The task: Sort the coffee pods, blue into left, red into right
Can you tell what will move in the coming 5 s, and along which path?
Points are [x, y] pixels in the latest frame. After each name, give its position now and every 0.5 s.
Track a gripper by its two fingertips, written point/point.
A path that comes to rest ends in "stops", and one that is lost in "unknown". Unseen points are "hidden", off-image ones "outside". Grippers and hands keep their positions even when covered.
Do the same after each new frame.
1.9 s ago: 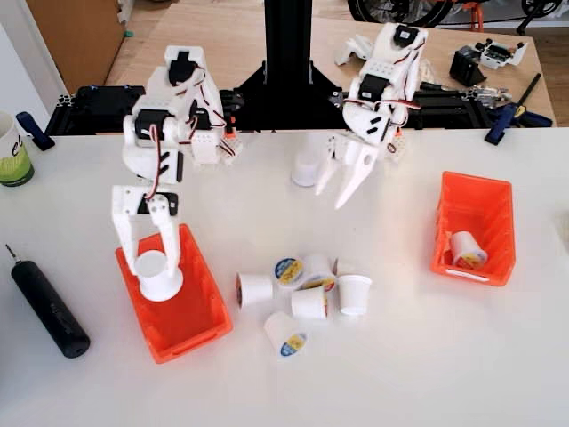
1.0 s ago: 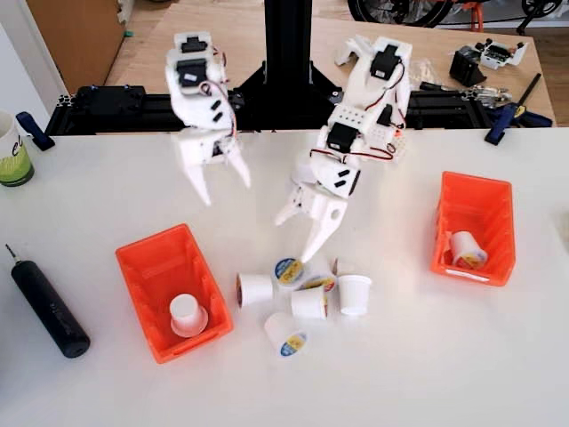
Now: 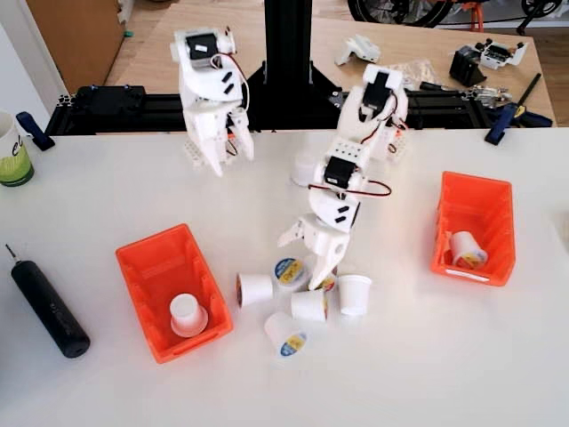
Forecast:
blue-lidded coffee pod: [290, 274] [288, 273] [282, 277] [270, 273] [263, 284] [258, 301] [253, 317] [252, 320] [252, 320] [248, 327] [246, 329]
blue-lidded coffee pod: [254, 290] [254, 290] [250, 290] [239, 292] [236, 293] [236, 293] [236, 293] [236, 291] [236, 289] [235, 295] [235, 290]
left gripper: [220, 175]/[252, 159] [220, 177]/[251, 161] [223, 180]/[252, 163] [222, 176]/[250, 159] [223, 170]/[251, 153] [226, 165]/[253, 147] [228, 160]/[254, 141] stops
right gripper: [278, 246]/[310, 289] [272, 254]/[301, 291] [270, 259]/[295, 292] [263, 251]/[289, 281] [252, 262]/[282, 293] [241, 280]/[276, 310] [230, 297]/[270, 328] [228, 302]/[267, 333] [228, 305]/[266, 333] [236, 307]/[264, 336] [225, 313]/[260, 342]

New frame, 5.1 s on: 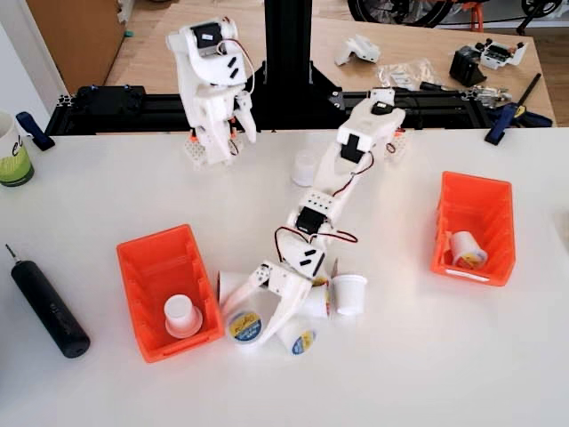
blue-lidded coffee pod: [245, 329] [244, 326] [241, 327] [225, 297] [181, 264] [167, 270] [168, 270] stops
left gripper: [229, 161]/[254, 142] [227, 159]/[253, 141] [226, 159]/[252, 141] [226, 159]/[253, 141] [231, 166]/[258, 147] [242, 194]/[276, 175] [253, 225]/[257, 208] [260, 254]/[233, 238] [254, 272]/[231, 255] [248, 291]/[229, 271] [238, 308]/[228, 285]
right gripper: [222, 314]/[260, 343] [222, 314]/[249, 347] [225, 312]/[253, 342] [208, 281]/[239, 314] [171, 246]/[198, 285] [179, 255]/[220, 301] [259, 274]/[308, 307] [338, 290]/[392, 310] [339, 288]/[394, 310] [339, 287]/[396, 310] [345, 287]/[402, 311]

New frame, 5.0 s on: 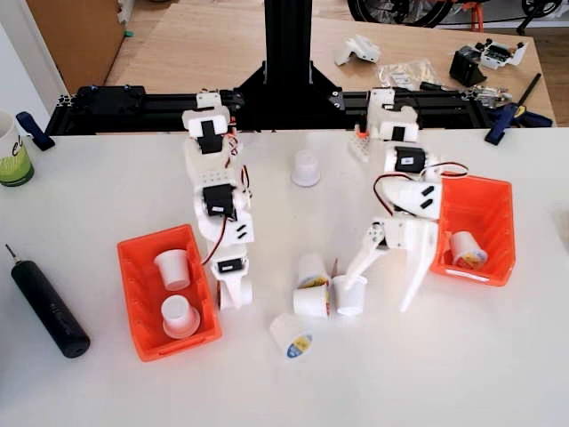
blue-lidded coffee pod: [235, 294] [232, 289] [281, 258] [240, 242] [216, 254] [196, 274] [176, 294] stops
blue-lidded coffee pod: [291, 336] [291, 336] [291, 336] [291, 336] [291, 336] [291, 336] [291, 336] [291, 336] [291, 336] [287, 339] [282, 344]
left gripper: [238, 308]/[228, 285] [239, 306]/[229, 278] [299, 270]/[277, 246] [233, 244]/[261, 244] [224, 244]/[266, 246] [229, 252]/[276, 248] [235, 259]/[285, 251] [247, 297]/[292, 283] [258, 334]/[298, 316] [264, 354]/[300, 333] [265, 362]/[299, 339]
right gripper: [345, 287]/[402, 311] [330, 290]/[383, 314] [339, 299]/[394, 321] [342, 300]/[398, 323] [341, 301]/[397, 324] [339, 301]/[394, 326] [337, 301]/[391, 328] [333, 265]/[386, 296] [329, 230]/[380, 264] [330, 203]/[385, 237] [334, 184]/[396, 214]

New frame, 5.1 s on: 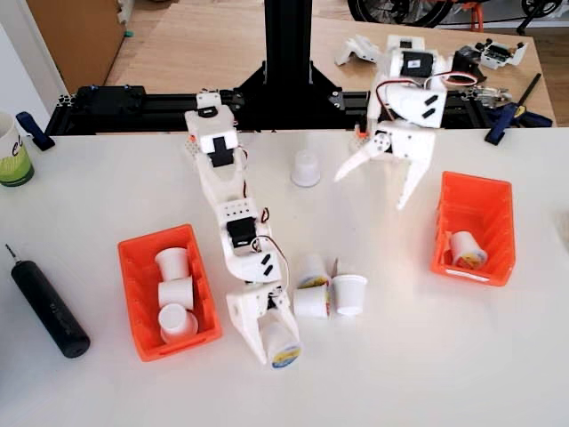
blue-lidded coffee pod: [281, 345] [267, 336] [232, 302] [189, 270] [145, 265] [150, 278] stops
small creamer cup: [345, 270] [345, 270] [345, 270] [345, 270] [345, 270] [345, 270] [345, 270] [345, 270] [347, 272] [350, 276] [356, 277]
left gripper: [265, 364]/[299, 341] [252, 352]/[282, 325] [216, 315]/[248, 294] [172, 282]/[209, 266] [125, 275]/[166, 257] [140, 273]/[187, 258] [196, 233]/[241, 221] [214, 198]/[256, 185] [215, 205]/[256, 194] stops
right gripper: [335, 180]/[398, 209] [342, 205]/[406, 229] [345, 213]/[408, 235] [340, 223]/[401, 246] [310, 238]/[367, 266] [289, 232]/[341, 264] [294, 221]/[350, 247] [299, 215]/[352, 242] [290, 238]/[336, 261] [289, 272]/[327, 286] [302, 279]/[336, 288]

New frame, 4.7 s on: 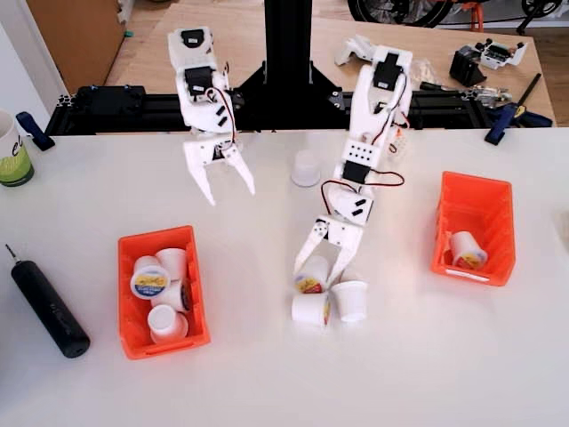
red-lidded coffee pod: [312, 276] [325, 282] [380, 227] [425, 223] [469, 220] stops
red-lidded coffee pod: [311, 309] [313, 314] [316, 310] [316, 310] [316, 310] [316, 310] [314, 314] [310, 318] [307, 320] [307, 317] [309, 315]
red-lidded coffee pod: [351, 301] [359, 304] [356, 306] [356, 306] [356, 306] [356, 306] [356, 307] [354, 310] [348, 330] stops
small creamer cup: [350, 276] [359, 278] [358, 278] [358, 278] [358, 278] [358, 278] [347, 272] [338, 267] [341, 271] stops
left gripper: [214, 205]/[253, 194] [215, 210]/[253, 197] [217, 213]/[255, 201] [228, 214]/[264, 201] [239, 214]/[273, 200] [239, 217]/[274, 203] [236, 222]/[271, 209] [233, 227]/[269, 214] stops
right gripper: [294, 274]/[326, 287] [307, 282]/[342, 288] [359, 230]/[397, 233] [401, 219]/[449, 221] [442, 207]/[501, 208] [343, 254]/[401, 270] [334, 283]/[388, 301] [329, 306]/[374, 326] [331, 298]/[371, 314] [351, 276]/[381, 297] [358, 302]/[374, 317]

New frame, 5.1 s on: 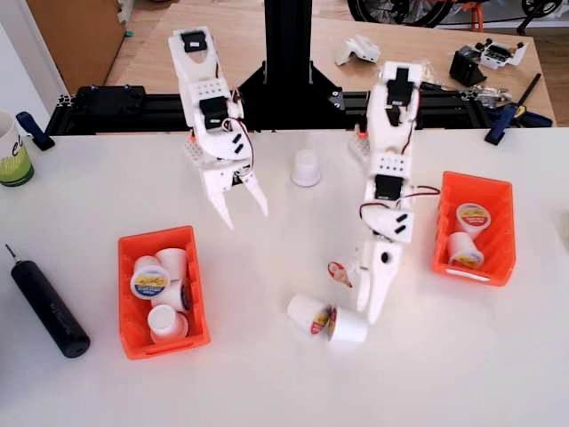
red-lidded coffee pod: [309, 315] [310, 314] [303, 318] [292, 305] [284, 293] [286, 292] [289, 292] [294, 290] [312, 284] [358, 255] [402, 217]
red-lidded coffee pod: [348, 326] [345, 347] [347, 369] [369, 370] [386, 365] [385, 362] [384, 359] [385, 360] [385, 362] [385, 361] [384, 356]
left gripper: [233, 229]/[267, 215] [232, 229]/[267, 216] [230, 230]/[265, 217] [230, 229]/[265, 217] [231, 229]/[265, 217] [236, 240]/[271, 226] [259, 270]/[292, 253] [280, 292]/[308, 273] [301, 293]/[326, 272] [346, 267]/[373, 243] [390, 230]/[414, 205]
right gripper: [359, 310]/[372, 323] [335, 326]/[345, 350] [326, 354]/[334, 363] [309, 319]/[335, 345] [308, 277]/[345, 318] [304, 232]/[345, 273] [300, 216]/[353, 250] [344, 189]/[402, 212] [375, 160]/[435, 176] [355, 147]/[417, 163] [317, 102]/[351, 129]

